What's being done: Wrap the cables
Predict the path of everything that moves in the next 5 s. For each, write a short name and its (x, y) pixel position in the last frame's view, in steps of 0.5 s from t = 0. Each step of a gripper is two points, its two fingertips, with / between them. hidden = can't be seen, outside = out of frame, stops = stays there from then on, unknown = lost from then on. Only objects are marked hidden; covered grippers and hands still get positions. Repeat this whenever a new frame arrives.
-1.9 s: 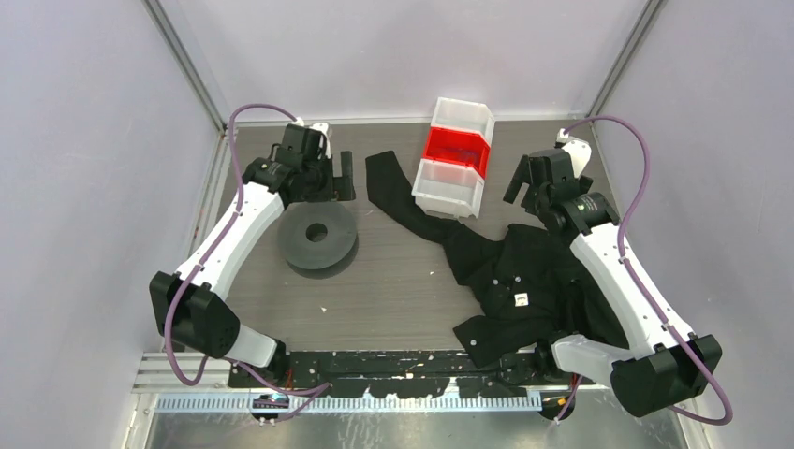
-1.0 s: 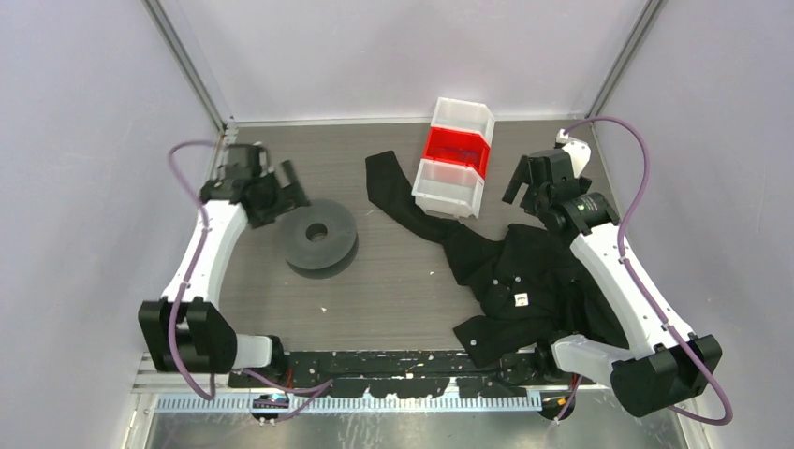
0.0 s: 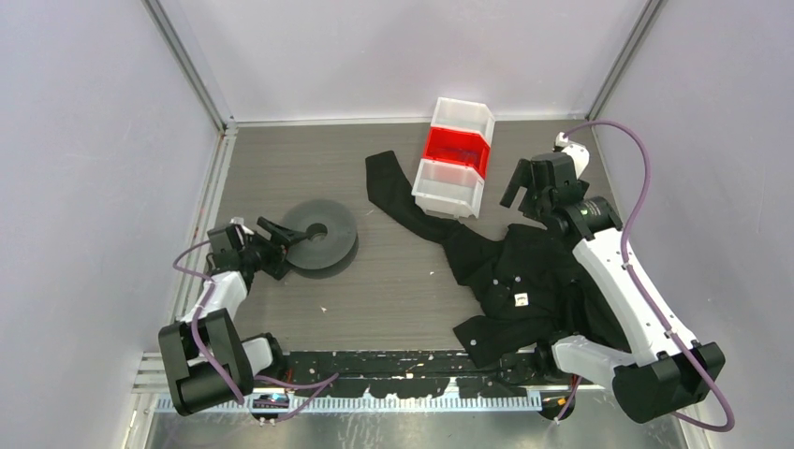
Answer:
dark grey spool: (318, 238) (310, 221) (336, 174) (346, 202) (344, 206) stops
robot's left gripper: (297, 259)/(305, 235) (291, 217)/(292, 216) (336, 169)/(338, 169) (353, 194)/(355, 194) (346, 191)/(363, 192) (347, 180)/(366, 182) (350, 186)/(358, 187) (358, 184)/(360, 184) (352, 179)/(366, 182) (343, 160)/(364, 162) (285, 166)/(306, 160)
robot's right gripper: (511, 197)/(549, 211) (509, 198)/(548, 213) (506, 198)/(543, 214) (507, 202)/(543, 219) (507, 202)/(544, 219) (507, 203)/(544, 219) (506, 204)/(543, 220) (506, 204)/(543, 220) (491, 166)/(528, 179) (458, 153)/(489, 159) (449, 159)/(471, 164)

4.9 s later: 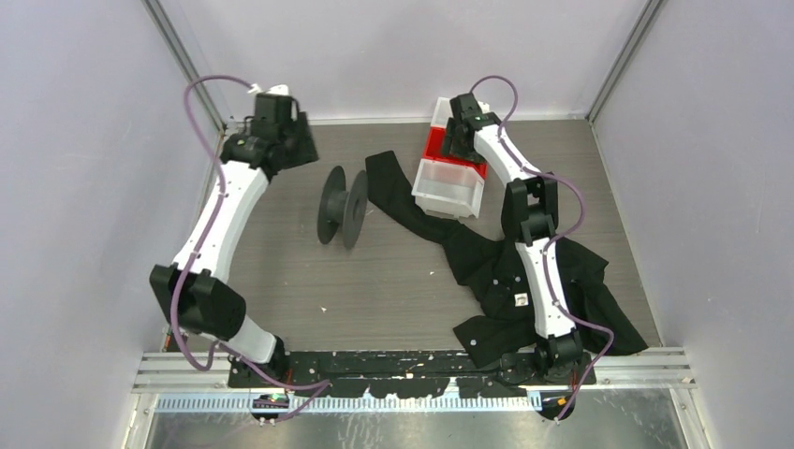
thin purple cable: (462, 153) (462, 153) (459, 94) (421, 109) (399, 220) (395, 226) (389, 223) (380, 220) (375, 224) (372, 228) (371, 229)
robot's left gripper: (295, 159)/(316, 154) (297, 201)/(332, 193) (318, 204)/(325, 203) (318, 204)/(320, 204) (314, 189)/(315, 189) (318, 192)/(326, 192) (319, 193)/(329, 192) (312, 188)/(332, 187) (308, 185)/(331, 182) (307, 194)/(329, 190) (307, 193)/(329, 189)
robot's right gripper: (449, 157)/(474, 162) (458, 154)/(459, 155) (471, 65)/(471, 65) (442, 68)/(443, 68) (411, 142)/(411, 142) (413, 173)/(414, 173) (409, 176)/(409, 176) (379, 171)/(380, 171) (370, 171)/(370, 171) (358, 179)/(359, 178) (354, 185)/(355, 184)

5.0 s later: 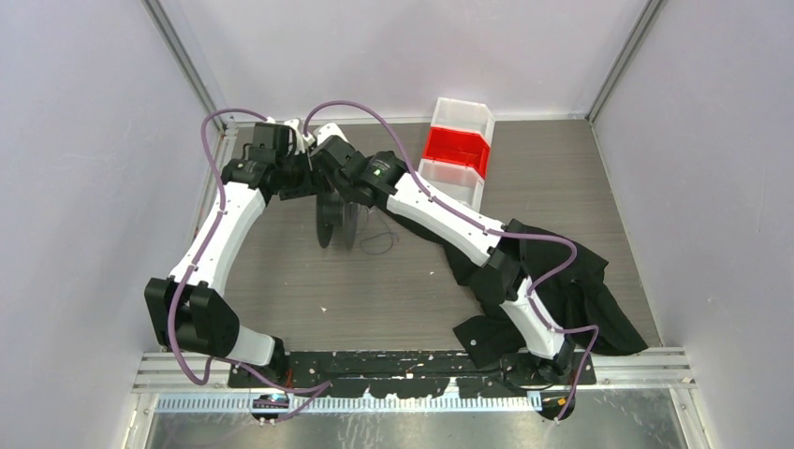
dark grey spool: (337, 210) (336, 210) (335, 210) (335, 210) (336, 208) (336, 205) (336, 201) (328, 184) (316, 159) (311, 172) (306, 188)
thin purple cable: (371, 229) (371, 229) (371, 229) (371, 229) (371, 229) (372, 228) (373, 225) (368, 226) (358, 228) (352, 220) (347, 212)
robot's left gripper: (307, 193)/(329, 189) (310, 196)/(330, 192) (313, 195)/(329, 192) (318, 195)/(326, 193) (319, 194)/(324, 193) (318, 194)/(320, 193) (315, 194)/(317, 194) (302, 152)/(304, 152) (287, 130)/(289, 130) (280, 136)/(282, 136) (281, 160)/(283, 159)
robot's right gripper: (354, 185)/(355, 184) (349, 188)/(349, 187) (347, 189)/(347, 189) (346, 190)/(346, 190) (345, 190)/(346, 190) (334, 196)/(353, 183) (357, 190)/(394, 169) (395, 179)/(431, 179) (349, 216)/(380, 208) (353, 241)/(379, 221) (350, 230)/(377, 210)

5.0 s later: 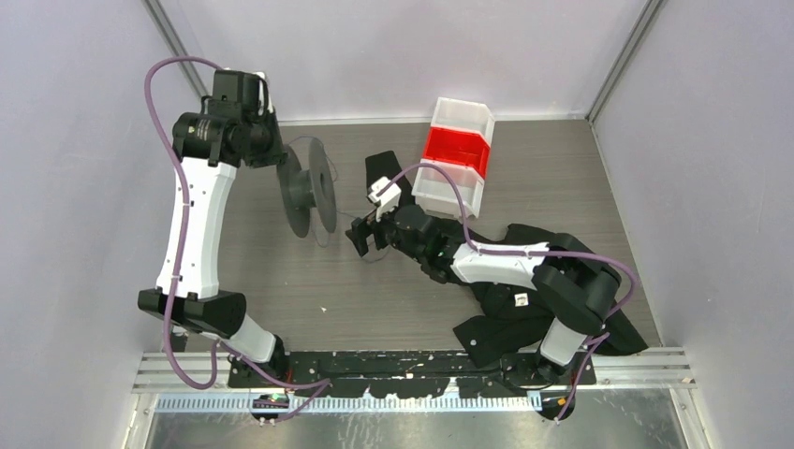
dark grey spool: (306, 187) (305, 196) (312, 213) (315, 211) (308, 183) (305, 181) (305, 181) (311, 195) (323, 201) (322, 170) (306, 140)
thin purple cable: (347, 212) (347, 215) (352, 220) (356, 219) (357, 212) (355, 207) (354, 205) (363, 197) (387, 194) (403, 196) (402, 206)
robot's left gripper: (282, 159)/(284, 159) (273, 161)/(275, 161) (293, 192)/(295, 191) (294, 192)/(296, 192) (280, 149)/(282, 149) (280, 156)/(283, 155) (279, 155)/(281, 155) (284, 161)/(286, 161) (307, 180)/(309, 181) (293, 145)/(295, 144) (271, 127)/(273, 126)
robot's right gripper: (348, 231)/(375, 211) (363, 218)/(393, 203) (365, 220)/(395, 206) (361, 226)/(390, 211) (349, 223)/(376, 208) (367, 221)/(391, 209) (382, 232)/(395, 226) (398, 210)/(398, 210) (492, 110)/(493, 110) (484, 174)/(484, 174) (449, 210)/(450, 210)

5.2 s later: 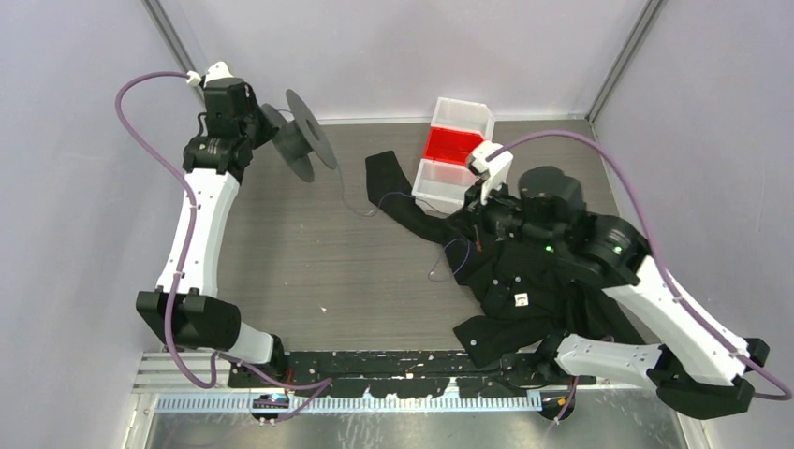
dark grey spool: (298, 135) (319, 165) (347, 200) (353, 185) (359, 169) (351, 146) (344, 153) (345, 175) (354, 213) (357, 221) (352, 185)
thin purple cable: (399, 212) (402, 192) (397, 141) (410, 170) (424, 201) (418, 223) (399, 224) (385, 214) (391, 199) (408, 210) (384, 200)
robot's left gripper: (268, 124)/(270, 123) (294, 147)/(296, 146) (330, 175)/(332, 175) (340, 188)/(341, 189) (344, 162)/(345, 163) (316, 118)/(317, 118) (312, 131)/(314, 130) (322, 146)/(324, 145) (349, 178)/(350, 178) (353, 181)/(355, 182) (340, 141)/(342, 142)
robot's right gripper: (448, 218)/(448, 217) (435, 165)/(435, 164) (423, 94)/(423, 94) (474, 73)/(475, 73) (457, 175)/(458, 175) (437, 215)/(437, 215) (401, 224)/(401, 224) (384, 190)/(384, 190) (393, 160)/(393, 160) (409, 186)/(413, 184) (409, 197)/(433, 190)

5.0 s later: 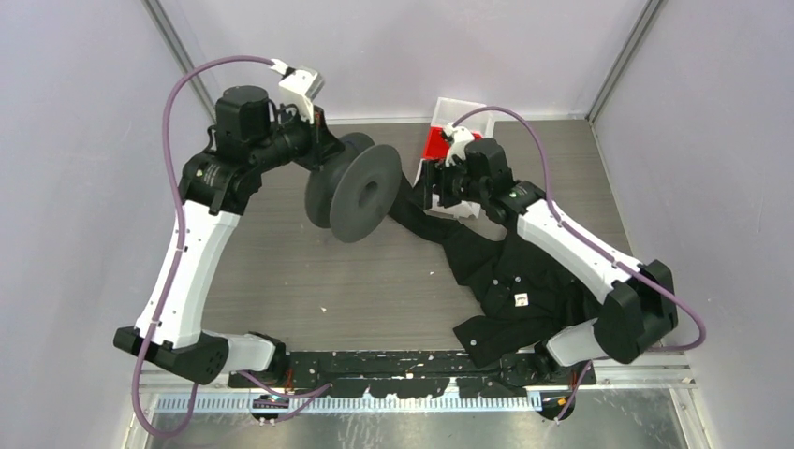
dark grey spool: (352, 187) (348, 162) (344, 140) (345, 131) (342, 132) (327, 149) (339, 181) (343, 195) (345, 206) (341, 179) (329, 135)
thin purple cable: (385, 201) (375, 193) (367, 187) (367, 185) (365, 185) (343, 201) (347, 199) (335, 237) (338, 258) (356, 208) (341, 174)
robot's left gripper: (341, 143)/(343, 144) (320, 113)/(322, 113) (311, 102)/(313, 102) (309, 96)/(311, 95) (307, 97)/(309, 97) (296, 119)/(298, 118) (316, 146)/(318, 146) (330, 151)/(332, 151) (333, 170)/(335, 171) (325, 147)/(327, 147) (299, 95)/(302, 95)
robot's right gripper: (409, 197)/(432, 190) (409, 192)/(430, 192) (378, 192)/(396, 200) (372, 185)/(390, 196) (374, 178)/(374, 178) (365, 216)/(365, 216) (355, 215)/(355, 215) (364, 183)/(364, 183) (373, 140)/(372, 143) (413, 182)/(425, 178) (392, 229)/(408, 223)

